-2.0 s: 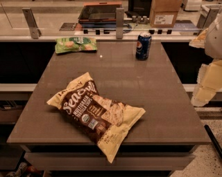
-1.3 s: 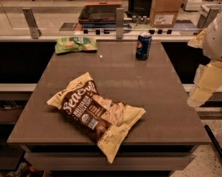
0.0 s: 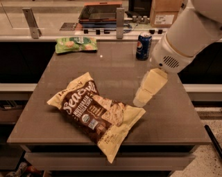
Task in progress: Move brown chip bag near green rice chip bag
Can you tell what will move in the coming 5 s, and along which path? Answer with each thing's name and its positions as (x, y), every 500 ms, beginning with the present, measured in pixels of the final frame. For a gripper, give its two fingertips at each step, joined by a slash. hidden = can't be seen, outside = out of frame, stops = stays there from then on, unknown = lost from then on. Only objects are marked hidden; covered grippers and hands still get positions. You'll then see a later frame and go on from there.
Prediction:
robot gripper: (137, 105)/(150, 58) (119, 110)/(136, 66) (101, 115)/(123, 75) (84, 121)/(111, 84) (68, 129)/(103, 96) (68, 129)/(100, 100) (78, 123)/(97, 104) (80, 121)/(95, 106) (82, 120)/(93, 108) stops

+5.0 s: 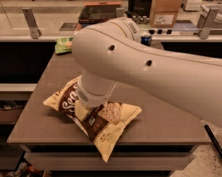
brown chip bag: (94, 111) (94, 111) (93, 108) (93, 99) (93, 83) (91, 68) (86, 54) (83, 48) (82, 43) (79, 42) (80, 42)
robot gripper: (82, 120)/(93, 108) (82, 119)/(93, 108) (82, 116)/(93, 105) (84, 107)/(94, 97) (85, 91)/(95, 81) (83, 77)/(93, 67) (80, 63)/(89, 53) (78, 56)/(86, 47) (78, 51)/(86, 42) (75, 50)/(83, 41) (76, 50)/(84, 41)

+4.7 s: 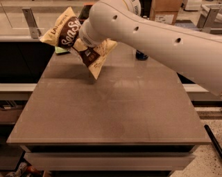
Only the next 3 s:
brown chip bag: (80, 42) (80, 42) (81, 43) (83, 45) (84, 49) (84, 50) (84, 51)
robot gripper: (76, 50)/(84, 41) (76, 50)/(84, 41) (77, 51)/(85, 43) (78, 53)/(86, 45) (80, 55)/(87, 47) stops

